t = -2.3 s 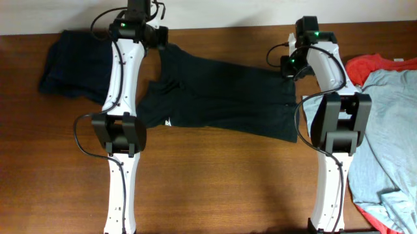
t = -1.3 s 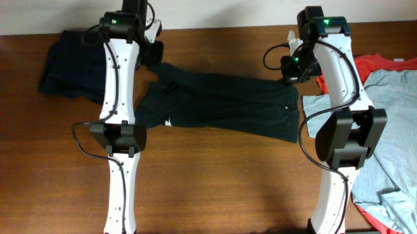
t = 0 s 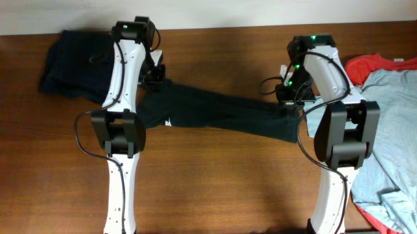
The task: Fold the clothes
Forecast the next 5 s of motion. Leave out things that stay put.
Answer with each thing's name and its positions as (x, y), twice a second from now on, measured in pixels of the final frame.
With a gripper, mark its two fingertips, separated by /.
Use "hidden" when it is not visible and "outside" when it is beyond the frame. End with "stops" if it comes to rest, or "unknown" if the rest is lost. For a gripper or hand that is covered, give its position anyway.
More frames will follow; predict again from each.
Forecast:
robot's left gripper: (153, 91)/(153, 91) (146, 97)/(146, 97) (143, 100)/(143, 100) (128, 103)/(152, 104) (125, 90)/(150, 89) (159, 87)/(159, 87) (165, 103)/(165, 103) (144, 116)/(144, 116) (129, 96)/(130, 96) (150, 76)/(158, 75) (159, 86)/(169, 86)
robot's right gripper: (284, 115)/(284, 115) (282, 124)/(283, 124) (284, 133)/(284, 133) (285, 131)/(294, 131) (280, 114)/(298, 115) (275, 121)/(275, 121) (274, 124)/(274, 124) stops

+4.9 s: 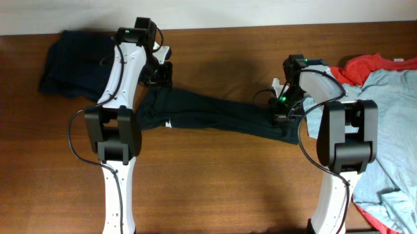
robot's left gripper: (159, 85)/(170, 85) (164, 90)/(165, 90) (149, 90)/(149, 90) (134, 90)/(135, 90) (124, 91)/(131, 90) (138, 88)/(145, 86) (146, 107)/(152, 105) (133, 114)/(133, 114) (141, 100)/(141, 100) (159, 117)/(159, 117) (153, 114)/(153, 114)

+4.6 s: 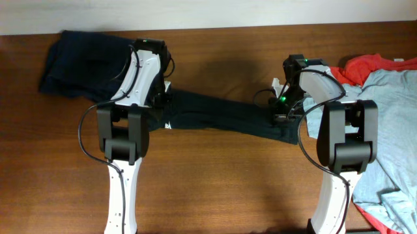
robot's left gripper: (158, 120)/(158, 120) (151, 118)/(151, 118) (144, 123)/(152, 123) (143, 129)/(155, 128) (149, 126)/(152, 126) (150, 123)/(150, 123) (149, 116)/(149, 116) (146, 95)/(146, 95) (145, 95)/(145, 95) (146, 106)/(146, 106) (146, 110)/(146, 110)

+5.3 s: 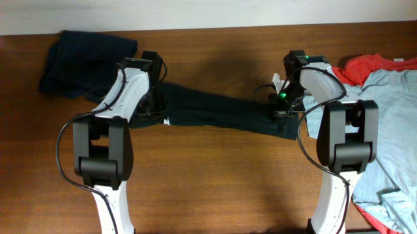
dark green T-shirt: (208, 110) (208, 110) (208, 110) (208, 110) (208, 110) (207, 109) (228, 113) (246, 112) (247, 110) (241, 110) (234, 110)
robot's left gripper: (141, 118)/(151, 117) (136, 97)/(156, 95) (136, 101)/(158, 99) (136, 100)/(158, 98) (136, 100)/(158, 98) (136, 99)/(158, 98) (120, 89)/(143, 83) (117, 91)/(142, 85) (111, 92)/(141, 86) stops
robot's right gripper: (273, 119)/(275, 119) (273, 108)/(279, 108) (284, 109)/(291, 110) (287, 116)/(304, 120) (282, 116)/(298, 120) (281, 116)/(282, 116) (311, 122)/(312, 122) (326, 101)/(327, 101) (315, 99)/(316, 99) (304, 99)/(305, 99) (286, 93)/(287, 93)

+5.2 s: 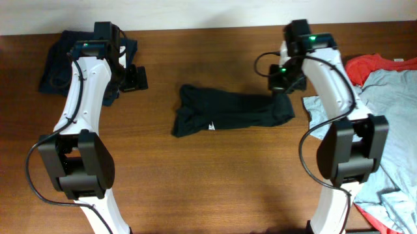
dark green T-shirt: (231, 110) (225, 109) stops
robot's right gripper: (272, 89)/(272, 90) (243, 87)/(245, 87) (236, 92)/(238, 92) (235, 95)/(237, 95) (227, 95)/(247, 94) (260, 98)/(260, 98) (257, 122)/(258, 122) (260, 120)/(261, 120) (266, 120)/(268, 120) (268, 111)/(268, 111) (268, 93)/(270, 92)

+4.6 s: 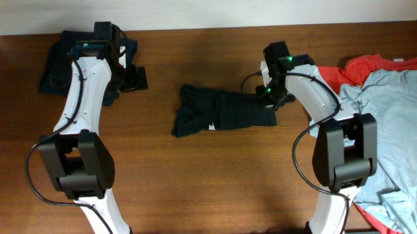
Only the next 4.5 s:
dark green T-shirt: (222, 110) (222, 110) (222, 110) (222, 110) (222, 110) (222, 110) (227, 110) (253, 113) (269, 113) (258, 114)
robot's right gripper: (267, 103)/(268, 103) (268, 94)/(271, 94) (270, 97)/(272, 97) (276, 98)/(288, 99) (269, 106)/(280, 108) (265, 109)/(274, 111) (270, 109)/(271, 109) (302, 119)/(302, 119) (315, 97)/(316, 97) (269, 99)/(269, 99)

